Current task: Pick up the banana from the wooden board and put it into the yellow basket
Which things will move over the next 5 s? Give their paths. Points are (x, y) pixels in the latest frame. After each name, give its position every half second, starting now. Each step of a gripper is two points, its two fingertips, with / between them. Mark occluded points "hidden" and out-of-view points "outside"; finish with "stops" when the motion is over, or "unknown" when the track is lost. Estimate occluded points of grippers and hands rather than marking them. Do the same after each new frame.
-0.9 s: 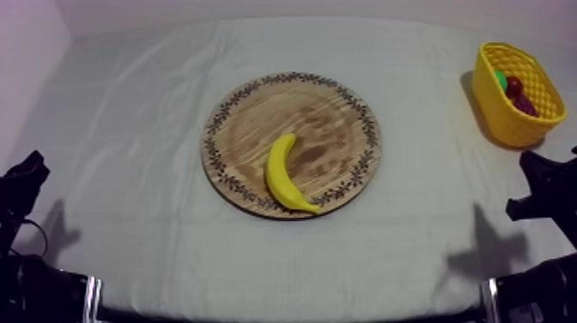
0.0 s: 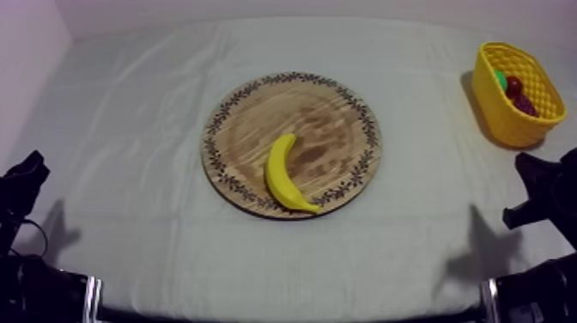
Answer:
yellow banana: (282, 179) (282, 179) (282, 179) (282, 179) (282, 179) (282, 179) (282, 179) (282, 179) (282, 179) (288, 175) (340, 92)
robot's right gripper: (525, 168)/(526, 168) (531, 123)/(531, 123) (532, 10)/(533, 10) outside (340, 24)/(341, 24) (325, 87)/(331, 85) (286, 129)/(338, 104) (274, 165)/(321, 140) (274, 178)/(314, 157) (282, 170)/(305, 157) (323, 92)/(348, 84)

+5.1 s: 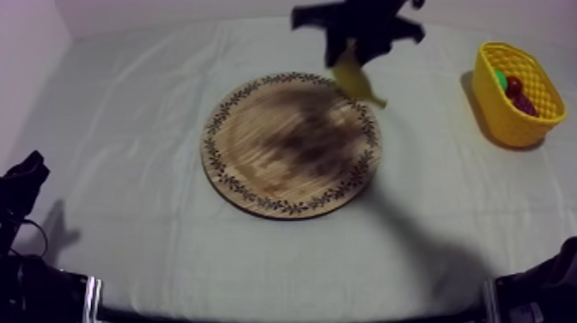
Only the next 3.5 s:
yellow banana: (352, 72) (471, 13) (493, 60) (503, 86) (505, 92) stops
robot's right gripper: (343, 61)/(369, 56) (468, 2)/(490, 6) (520, 31)/(543, 39) (522, 23)/(556, 35) (553, 7)/(575, 18) (575, 50)/outside (546, 143)/(546, 143) (526, 174)/(526, 174)

